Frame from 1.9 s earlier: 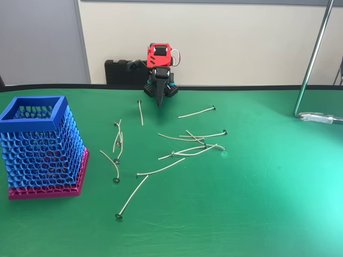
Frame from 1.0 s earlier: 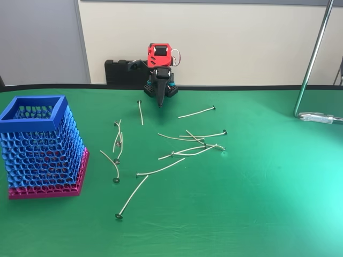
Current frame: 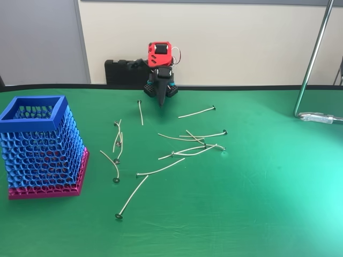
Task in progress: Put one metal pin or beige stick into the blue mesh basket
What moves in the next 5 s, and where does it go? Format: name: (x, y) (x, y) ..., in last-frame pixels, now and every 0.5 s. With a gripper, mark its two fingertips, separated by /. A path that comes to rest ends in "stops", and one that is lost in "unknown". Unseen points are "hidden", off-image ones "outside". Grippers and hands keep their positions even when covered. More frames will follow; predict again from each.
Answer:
gripper: (161, 107)/(161, 107) (163, 100)/(163, 100) (164, 99)/(164, 99) (170, 105)/(170, 105) (178, 120)/(178, 120) (187, 128)/(193, 128) (193, 131)/(200, 131) (197, 132)/(206, 132) (199, 135)/(208, 135) (201, 137)/(210, 138) (202, 138)/(210, 139)

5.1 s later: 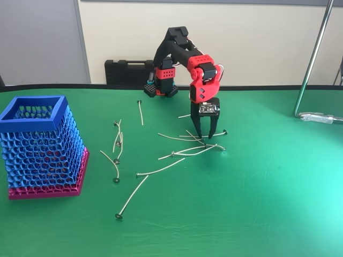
beige wick stick with metal base: (182, 139) (181, 139) (180, 139) (180, 125) (162, 102) (116, 78) (72, 63) (52, 65) (36, 71) (18, 77) (8, 77)
gripper: (202, 139)/(210, 139) (202, 139)/(206, 140) (202, 139)/(202, 139) (205, 126)/(205, 126) (187, 98)/(187, 98) (127, 75)/(127, 75) (91, 64)/(91, 64) (68, 69)/(69, 69) (57, 80)/(57, 80) (38, 83)/(38, 83) (26, 88)/(27, 88)

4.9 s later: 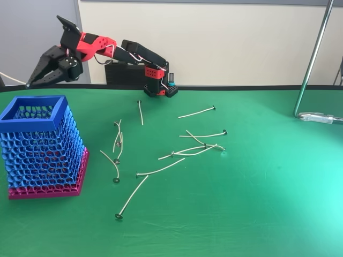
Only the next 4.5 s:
gripper: (26, 86)/(26, 86) (29, 93)/(36, 98) (33, 96)/(39, 99) (44, 59)/(44, 59) (103, 33)/(103, 33) (132, 43)/(132, 43) (146, 60)/(146, 60) (151, 90)/(151, 90) (152, 104)/(152, 104) (154, 107)/(154, 107)

